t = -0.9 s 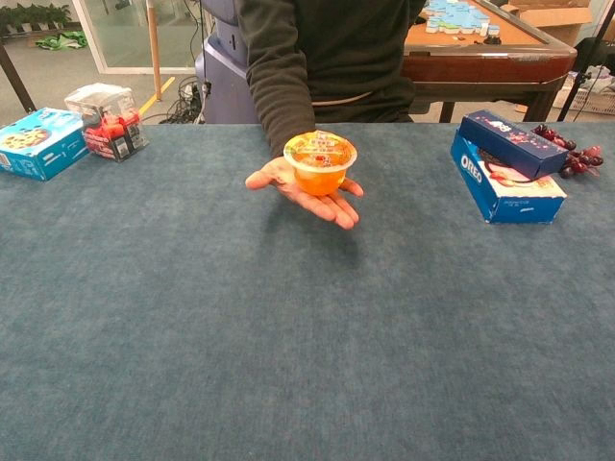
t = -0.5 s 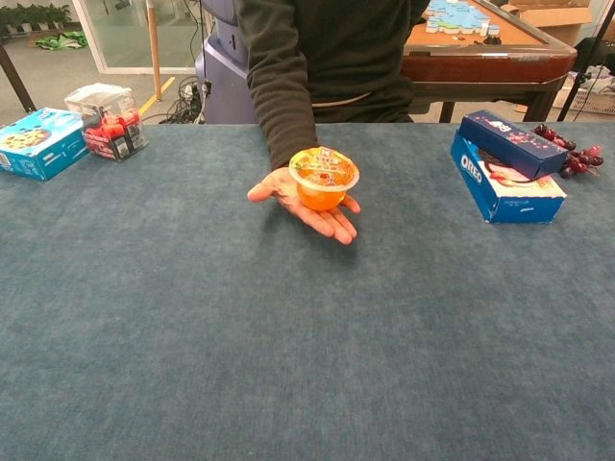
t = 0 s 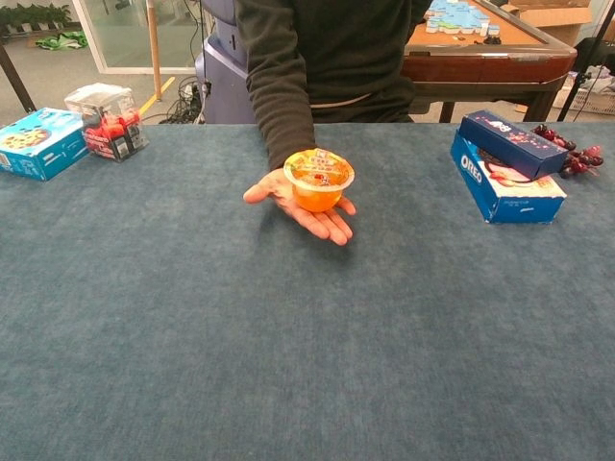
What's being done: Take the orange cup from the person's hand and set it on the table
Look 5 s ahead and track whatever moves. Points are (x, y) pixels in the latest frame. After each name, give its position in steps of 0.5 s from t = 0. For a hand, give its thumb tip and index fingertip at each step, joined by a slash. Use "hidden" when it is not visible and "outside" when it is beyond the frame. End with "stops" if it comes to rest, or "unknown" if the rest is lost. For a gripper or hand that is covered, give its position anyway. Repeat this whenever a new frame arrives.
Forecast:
orange jelly cup: (318, 180) (316, 184) (316, 184) (315, 184) (314, 183) (312, 181) (314, 175) (336, 159) (409, 177) (455, 198) (455, 214)
hand (human) on the left: (245, 198)/(343, 243) (242, 202)/(339, 248) (241, 201)/(337, 248) (240, 201)/(336, 247) (240, 201)/(336, 246) (238, 203)/(335, 244) (236, 201)/(331, 237) (236, 198)/(316, 230) (239, 198)/(318, 232) stops
right hand (five-fingered robot): outside (613, 184)/(572, 67) (486, 192)/(416, 85) (389, 203)/(329, 112) (332, 207)/(284, 124) (313, 204)/(273, 134) (311, 194)/(283, 150) (334, 179)/(305, 134) (407, 198)/(374, 157) (453, 219)/(419, 181) (463, 226)/(421, 173)

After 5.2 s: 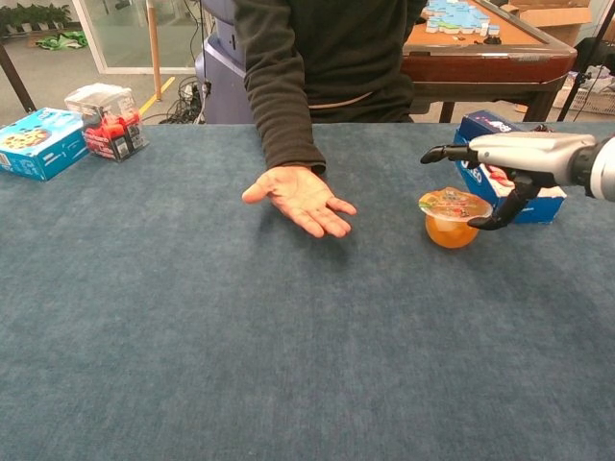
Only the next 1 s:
right hand (five-fingered robot): (469, 223)/(422, 160) (581, 158)/(539, 73) outside

